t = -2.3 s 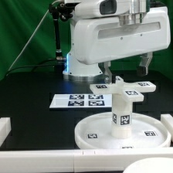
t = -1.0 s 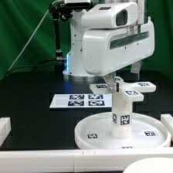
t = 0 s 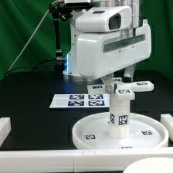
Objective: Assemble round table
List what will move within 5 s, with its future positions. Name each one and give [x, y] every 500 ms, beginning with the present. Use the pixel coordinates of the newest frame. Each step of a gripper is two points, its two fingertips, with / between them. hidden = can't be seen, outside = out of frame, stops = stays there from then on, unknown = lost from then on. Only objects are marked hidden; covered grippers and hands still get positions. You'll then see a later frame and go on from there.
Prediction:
gripper: [114, 92]/[126, 86] [113, 92]/[127, 86] [111, 90]/[133, 88] [113, 89]/[134, 89] [115, 88]/[132, 91] [121, 88]/[126, 92] [124, 88]/[122, 93] [127, 77]/[127, 82] [124, 79]/[133, 84] [121, 77]/[148, 78] [117, 79]/[149, 77]

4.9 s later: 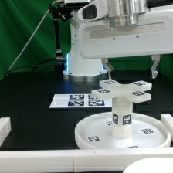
gripper: [117, 78]/[149, 77] [115, 79]/[147, 74] [115, 82]/[139, 76] [115, 84]/[130, 77] [121, 87]/[127, 79] [119, 94]/[124, 85] [118, 95]/[124, 86] [117, 94]/[123, 88] [115, 93]/[130, 89] [111, 92]/[132, 89] [113, 90]/[134, 91]

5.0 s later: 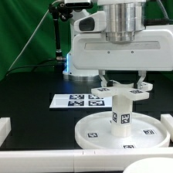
gripper: [113, 90]/[134, 91] [115, 89]/[133, 92] [119, 88]/[128, 93] [121, 88]/[125, 93] [127, 89]/[120, 94] [129, 85]/[119, 92] [126, 81]/[124, 86] [121, 82]/[140, 85] [115, 84]/[145, 83] [116, 82]/[149, 79] [112, 84]/[142, 78]

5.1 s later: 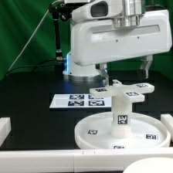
white cross-shaped table base: [122, 90] [122, 90] [122, 90] [122, 90] [119, 91] [118, 91] [120, 91] [122, 91] [120, 90] stops
white cylindrical table leg: [122, 116] [122, 116] [122, 116] [122, 116] [119, 116] [118, 116] [119, 116] stops
white round tabletop: [122, 134] [122, 134] [122, 134] [122, 134] [120, 134] [118, 134] [120, 134] [122, 134] [122, 133] [121, 134] [121, 134]
gripper: [112, 85]/[139, 79] [112, 88]/[131, 81] [121, 90]/[128, 82] [119, 94]/[126, 86] [115, 93]/[121, 88] [114, 93]/[122, 88] [111, 92]/[129, 89] [111, 91]/[132, 89] [110, 88]/[132, 89] [105, 80]/[135, 80] [105, 69]/[138, 68]

